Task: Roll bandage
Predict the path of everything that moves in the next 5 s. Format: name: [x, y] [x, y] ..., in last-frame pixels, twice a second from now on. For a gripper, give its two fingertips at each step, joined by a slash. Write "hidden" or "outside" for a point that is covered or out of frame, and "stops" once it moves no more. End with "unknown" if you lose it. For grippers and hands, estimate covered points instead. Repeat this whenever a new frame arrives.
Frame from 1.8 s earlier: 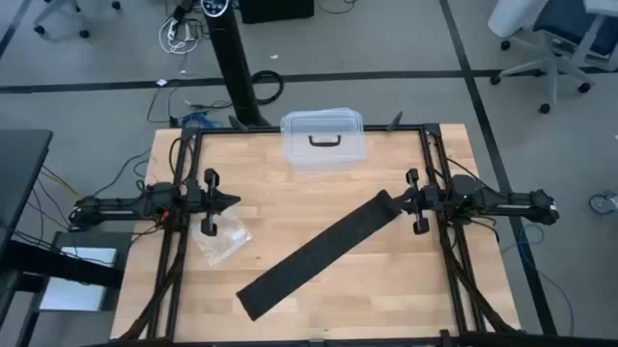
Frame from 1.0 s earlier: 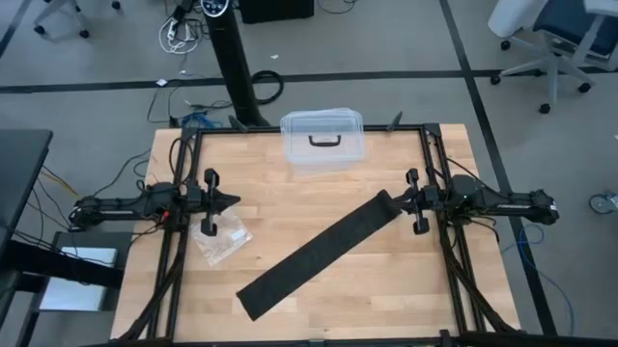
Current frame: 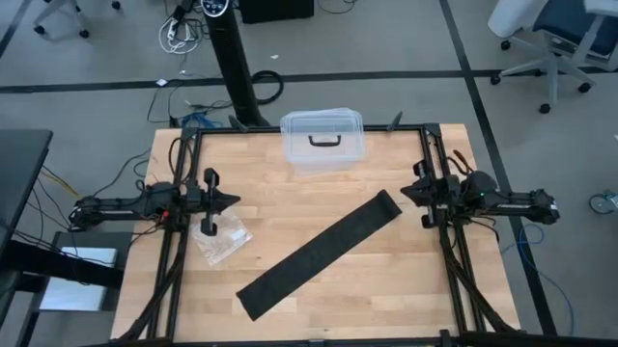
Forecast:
clear plastic lid with black handle: [323, 137] [323, 137] [323, 137] [323, 137] [323, 137] [323, 135] [321, 130] [338, 110] [368, 91] [371, 100] [362, 115]
robot's right gripper: [399, 189]/[399, 188] [384, 184]/[384, 181] [367, 178]/[369, 172] [353, 175]/[356, 165] [347, 166]/[350, 156] [350, 158]/[352, 149] [350, 148]/[351, 145] [367, 134]/[369, 132] [401, 121]/[404, 119] [387, 128]/[390, 126] [385, 148]/[387, 146]

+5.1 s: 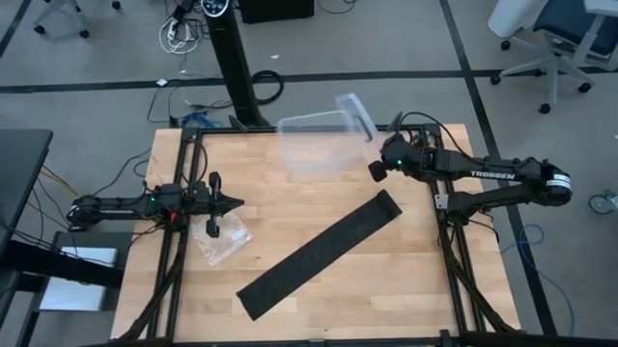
clear plastic lid with black handle: [357, 118] [338, 146] [349, 142] [355, 144] [355, 147] [351, 154] [346, 163] stops
clear plastic box: [318, 146] [271, 173] [271, 175] stops
robot's left gripper: [244, 203]/[244, 204] [244, 203]/[244, 204] [244, 203]/[244, 204] [244, 203]/[244, 204] [244, 203]/[244, 204] [244, 203]/[244, 204] [244, 203]/[244, 204] [244, 204]/[244, 204] [244, 204]/[244, 204] [242, 212]/[242, 212] [255, 229]/[255, 229]
robot's right gripper: [380, 152]/[382, 150] [368, 162]/[370, 160] [379, 159]/[380, 157] [385, 167]/[386, 165] [380, 174]/[382, 172] [378, 172]/[383, 170] [375, 170]/[382, 167] [371, 179]/[374, 172] [393, 194]/[394, 194] [397, 201]/[397, 201] [390, 203]/[390, 203]

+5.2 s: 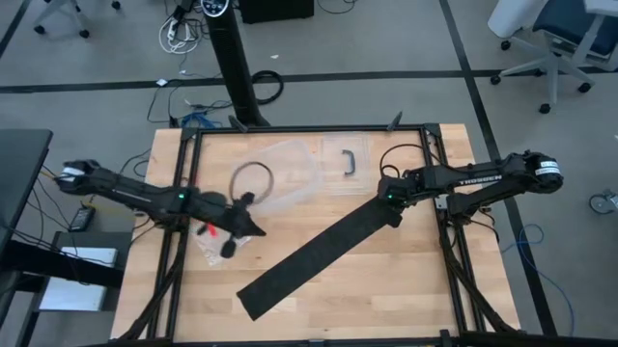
clear plastic box: [278, 176] [281, 174] [282, 158] stops
robot's left gripper: [266, 236]/[266, 236] [286, 246]/[286, 246] [276, 208]/[276, 208] [304, 238]/[304, 238] [313, 247]/[313, 247] stops
robot's right gripper: [390, 202]/[390, 202] [391, 202]/[391, 202] [390, 200]/[390, 200] [390, 201]/[390, 201] [394, 200]/[394, 200] [394, 202]/[394, 202] [386, 206]/[386, 206] [388, 204]/[388, 204] [384, 202]/[384, 202] [378, 211]/[378, 211] [380, 207]/[380, 207]

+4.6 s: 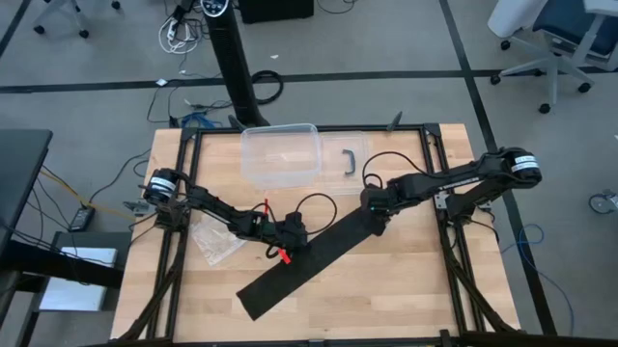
robot's right gripper: [376, 211]/[376, 211] [380, 208]/[380, 208] [371, 216]/[371, 216] [382, 205]/[382, 205] [370, 213]/[370, 213] [375, 209]/[375, 209] [361, 220]/[361, 220] [373, 212]/[373, 212] [365, 219]/[365, 219] [374, 214]/[374, 214] [363, 221]/[363, 221]

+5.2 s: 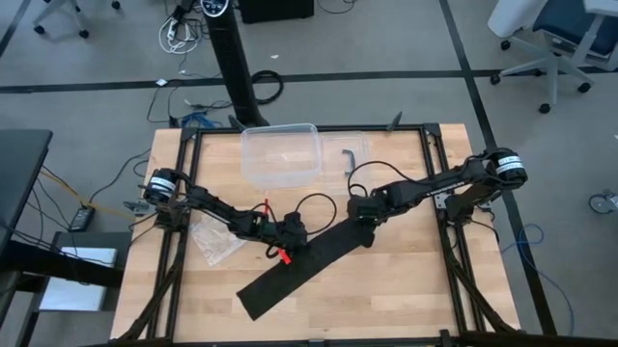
robot's left gripper: [310, 248]/[310, 248] [310, 248]/[310, 248] [310, 248]/[310, 248] [309, 248]/[309, 248] [310, 253]/[310, 253] [306, 254]/[306, 254] [304, 253]/[304, 253] [305, 251]/[305, 251] [303, 251]/[303, 251] [299, 250]/[299, 250] [296, 252]/[296, 252]
robot's right gripper: [361, 224]/[361, 224] [371, 215]/[371, 215] [361, 223]/[361, 223] [350, 231]/[350, 231] [350, 231]/[350, 231] [347, 232]/[347, 230] [351, 207]/[351, 207] [348, 212]/[348, 212] [346, 218]/[346, 218] stops

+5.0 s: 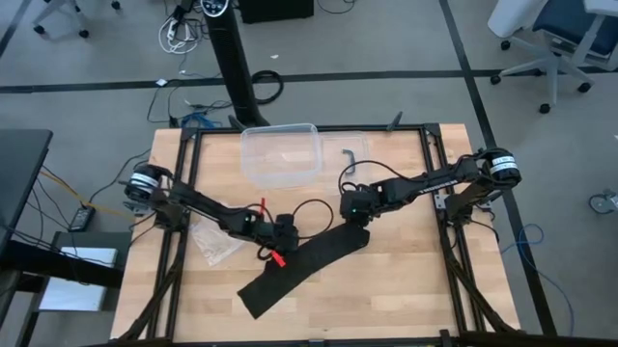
robot's left gripper: [296, 252]/[296, 252] [275, 274]/[275, 274] [288, 270]/[288, 270] [306, 258]/[306, 258] [306, 255]/[306, 255] [309, 238]/[309, 238] [310, 224]/[310, 224] [309, 223]/[309, 223] [309, 222]/[309, 222] [308, 222]/[307, 224] [313, 230]/[309, 235]
robot's right gripper: [350, 220]/[350, 220] [352, 221]/[352, 221] [347, 229]/[347, 228] [359, 252]/[360, 249] [368, 253]/[369, 247] [363, 248]/[366, 240] [362, 250]/[363, 242] [361, 241]/[362, 237] [359, 232]/[359, 232] [349, 239]/[349, 239] [344, 245]/[344, 245]

